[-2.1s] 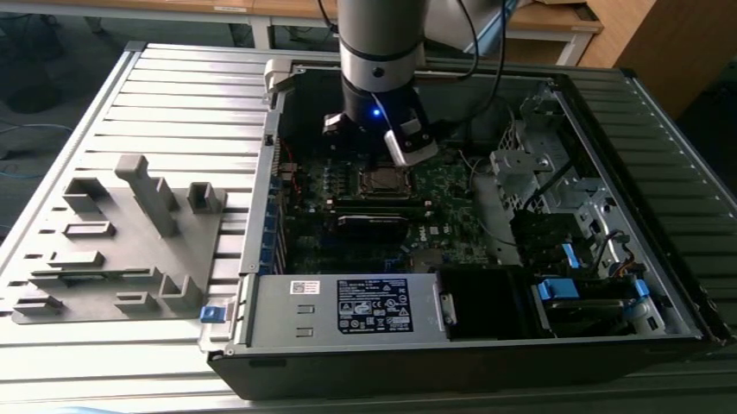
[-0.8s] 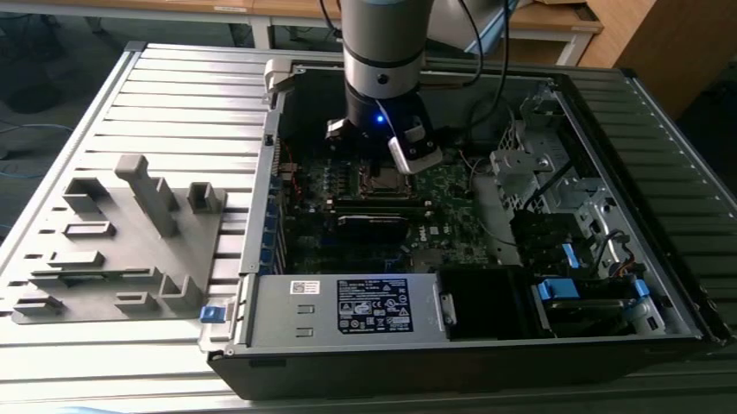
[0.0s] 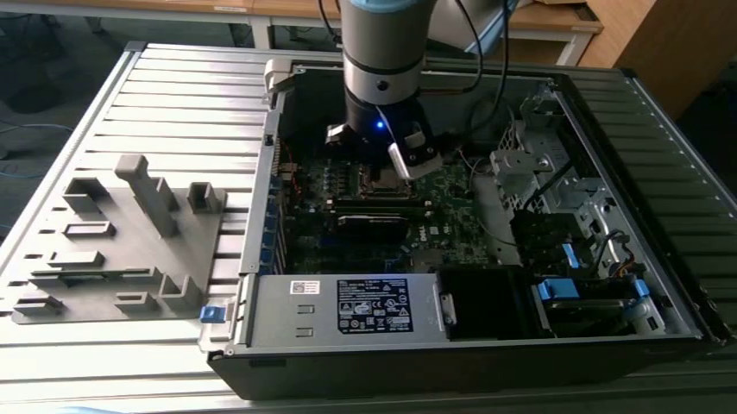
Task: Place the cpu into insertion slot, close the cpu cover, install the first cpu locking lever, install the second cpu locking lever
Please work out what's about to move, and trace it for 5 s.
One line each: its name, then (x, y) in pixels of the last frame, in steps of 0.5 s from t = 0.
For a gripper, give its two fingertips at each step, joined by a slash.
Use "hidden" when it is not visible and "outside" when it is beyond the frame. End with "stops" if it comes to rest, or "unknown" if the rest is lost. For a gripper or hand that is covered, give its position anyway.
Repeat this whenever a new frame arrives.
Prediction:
gripper: (379, 172)/(379, 172) (378, 175)/(378, 175) (377, 176)/(377, 176) (378, 176)/(377, 176) (379, 177)/(378, 177) (378, 181)/(377, 181) (373, 184)/(373, 184) (370, 186)/(370, 186) stops

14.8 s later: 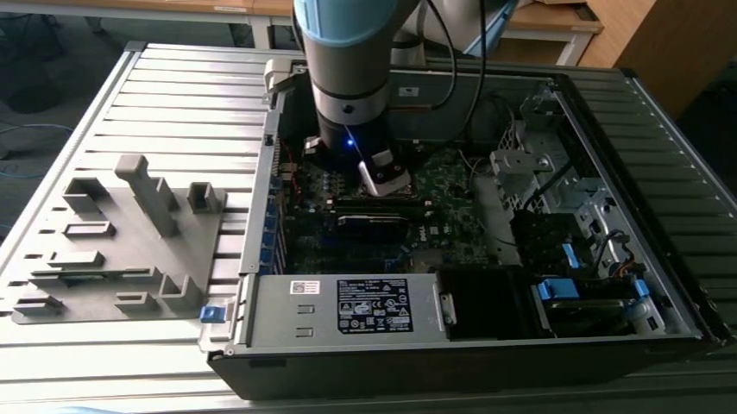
gripper: (360, 179)/(360, 179) (361, 182)/(361, 182) (366, 183)/(365, 183) (370, 181)/(369, 181) (373, 178)/(373, 178) (377, 175)/(376, 175) (381, 171)/(380, 171) (386, 168)/(385, 168) stops

